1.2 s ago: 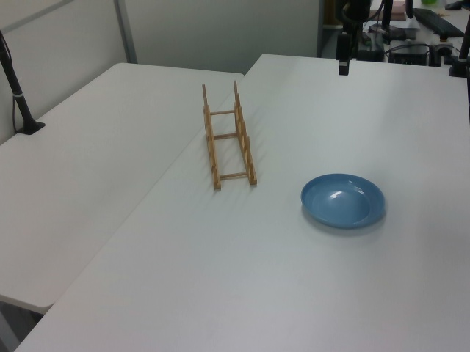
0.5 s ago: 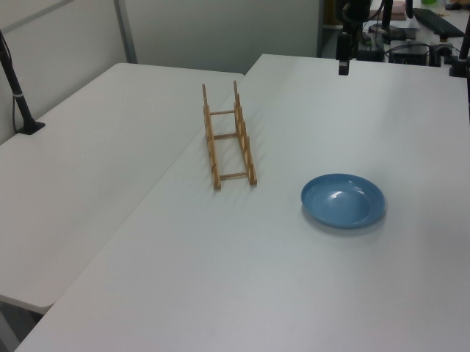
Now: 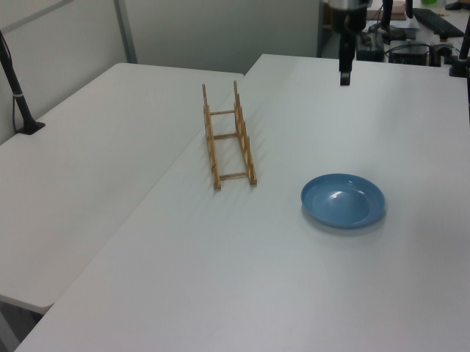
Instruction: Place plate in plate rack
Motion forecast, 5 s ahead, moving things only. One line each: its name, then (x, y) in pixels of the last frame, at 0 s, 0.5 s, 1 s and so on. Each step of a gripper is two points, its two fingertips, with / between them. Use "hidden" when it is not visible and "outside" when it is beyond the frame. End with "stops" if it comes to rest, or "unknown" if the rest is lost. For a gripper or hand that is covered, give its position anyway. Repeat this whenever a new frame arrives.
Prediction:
blue plate: (343, 201) (343, 201) (343, 201) (344, 200) (340, 191) (320, 165) (286, 113) (247, 72) (230, 62) (224, 83) (223, 90)
gripper: (346, 69)/(344, 86) (331, 123)/(338, 138) (331, 165)/(337, 173) (332, 171)/(337, 179) (331, 174)/(332, 176) (315, 134)/(315, 135) (294, 78)/(294, 79) (271, 45)/(270, 45) (261, 38)/(260, 39) (254, 67)/(253, 68) (253, 69)/(252, 70)

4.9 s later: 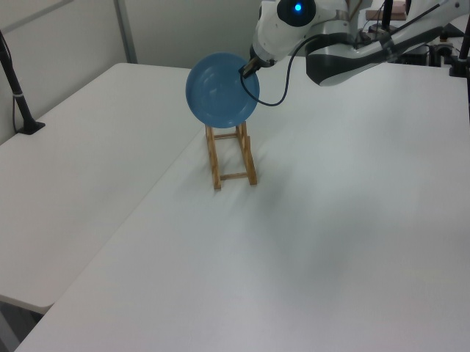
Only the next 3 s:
blue plate: (222, 90) (223, 90) (227, 96) (231, 110) stops
gripper: (253, 69)/(252, 70) (253, 68)/(252, 69) (255, 72)/(254, 73) (263, 80)/(252, 92) (265, 72)/(241, 91) (292, 76)/(271, 92) (337, 64)/(329, 79)

